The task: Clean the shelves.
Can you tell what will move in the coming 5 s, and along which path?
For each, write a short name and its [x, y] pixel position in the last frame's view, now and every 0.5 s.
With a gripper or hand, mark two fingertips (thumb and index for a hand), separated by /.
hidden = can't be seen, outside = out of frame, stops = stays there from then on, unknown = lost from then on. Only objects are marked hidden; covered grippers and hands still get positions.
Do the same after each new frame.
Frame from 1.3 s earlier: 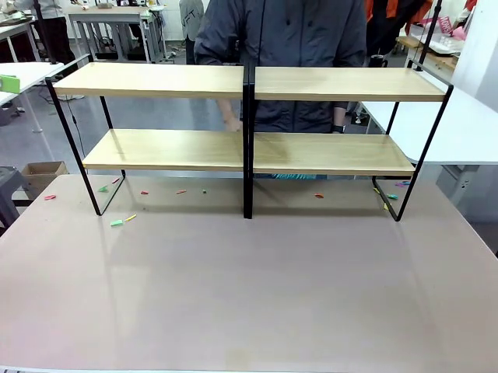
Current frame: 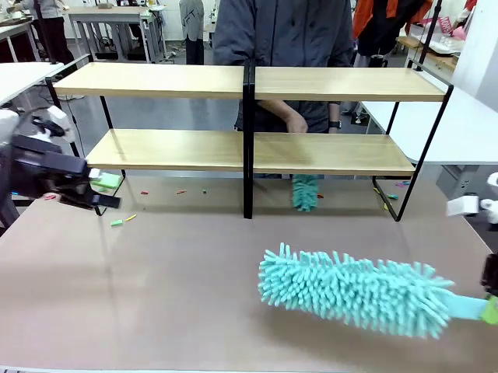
turquoise microfiber duster: [393, 295] [370, 280] [367, 280] [360, 284] stops
turquoise microfiber duster: [303, 171] [360, 163] [300, 140] hidden hidden [215, 131] [219, 143] [208, 159] [146, 155] [183, 151] [220, 162]
hand on the left: [303, 134]/[296, 140] [332, 127]/[327, 133] [281, 125]/[278, 131] [235, 164]/[233, 175] [227, 169]/[224, 177] [209, 122]/[205, 131] [208, 108]/[202, 115] [208, 122]/[200, 125] [175, 124]/[165, 125] [202, 125]/[194, 126] [222, 147]/[216, 153]
hand on the right: [326, 159]/[331, 169] [328, 157]/[334, 166] [328, 159]/[333, 169] [324, 166]/[329, 174] [326, 170]/[331, 177] [321, 165]/[325, 173] [319, 160]/[323, 169] [320, 157]/[324, 167] [314, 156]/[318, 165] [318, 158]/[322, 167] [322, 161]/[326, 170]
robot's left gripper: [118, 186]/[120, 204] [130, 190]/[130, 208] [126, 188]/[126, 206] stops
robot's right gripper: [481, 320]/[485, 323] [437, 309]/[439, 310] [436, 290]/[440, 294] [478, 217]/[475, 219] [494, 225]/outside [491, 220]/outside stops

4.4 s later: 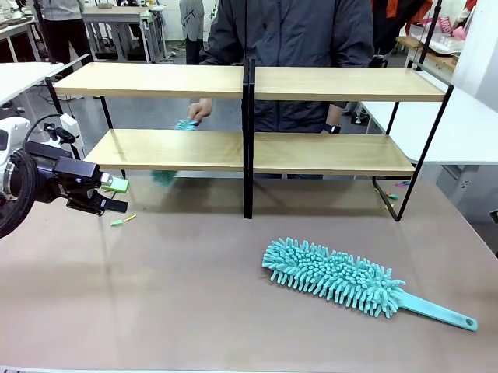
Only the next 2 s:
turquoise microfiber duster: [175, 149] [213, 160] hidden hidden hidden
hand on the left: [198, 120]/[189, 120] [218, 143]/[211, 148] [233, 166]/[229, 173] [234, 174]/[228, 181] [234, 169]/[230, 177]
hand on the right: [317, 157]/[321, 166] [321, 160]/[325, 169] [326, 167]/[329, 175] [333, 174]/[338, 180] [330, 169]/[334, 176]

